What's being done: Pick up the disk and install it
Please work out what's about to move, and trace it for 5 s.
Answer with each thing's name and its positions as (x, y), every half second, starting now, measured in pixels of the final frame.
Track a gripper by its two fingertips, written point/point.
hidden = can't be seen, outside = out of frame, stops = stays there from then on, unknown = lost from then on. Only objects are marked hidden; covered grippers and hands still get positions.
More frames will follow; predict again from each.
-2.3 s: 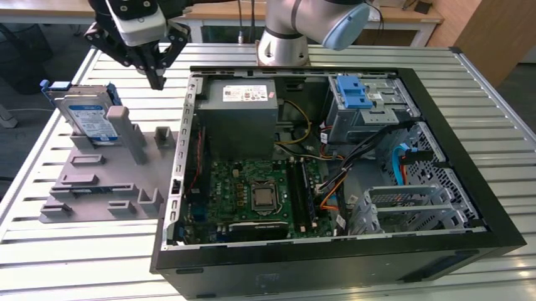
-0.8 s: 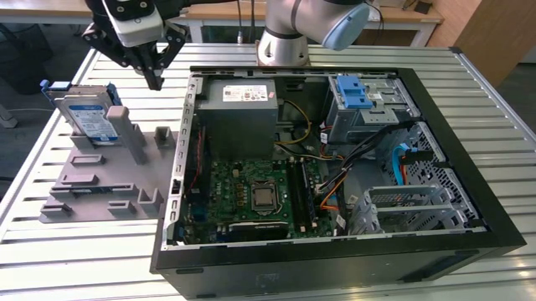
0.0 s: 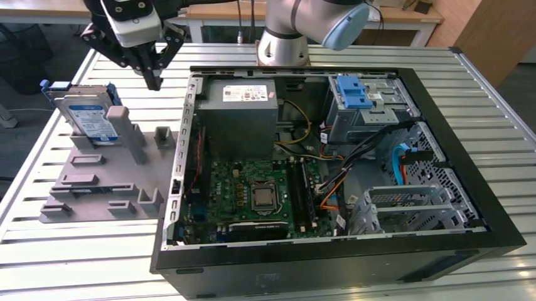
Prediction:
gripper: (158, 88)/(157, 88) (157, 88)/(157, 88) (156, 88)/(155, 88) (154, 89)/(154, 89) (153, 89)/(153, 89) (151, 89)/(151, 89) (150, 89)/(149, 89) stops

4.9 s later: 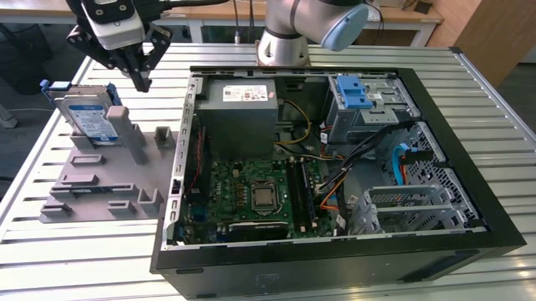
gripper: (146, 90)/(146, 90) (146, 90)/(145, 90) (145, 90)/(145, 90) (144, 91)/(144, 91) (144, 91)/(143, 91) (143, 91)/(143, 91) (142, 91)/(142, 91) (140, 91)/(139, 91) (135, 90)/(135, 90) (131, 88)/(130, 88) (125, 87)/(125, 87)

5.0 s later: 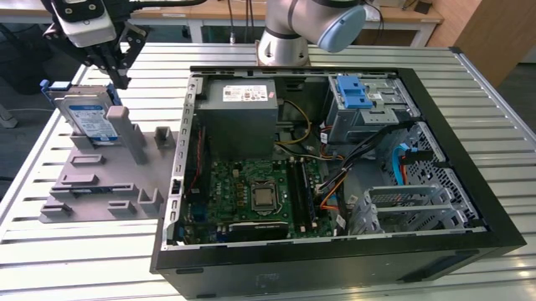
gripper: (125, 87)/(125, 87) (123, 87)/(122, 87) (123, 87)/(122, 87) (121, 87)/(121, 87) (120, 88)/(120, 88) (119, 88)/(119, 88) (119, 88)/(118, 88) (115, 89)/(115, 89) stops

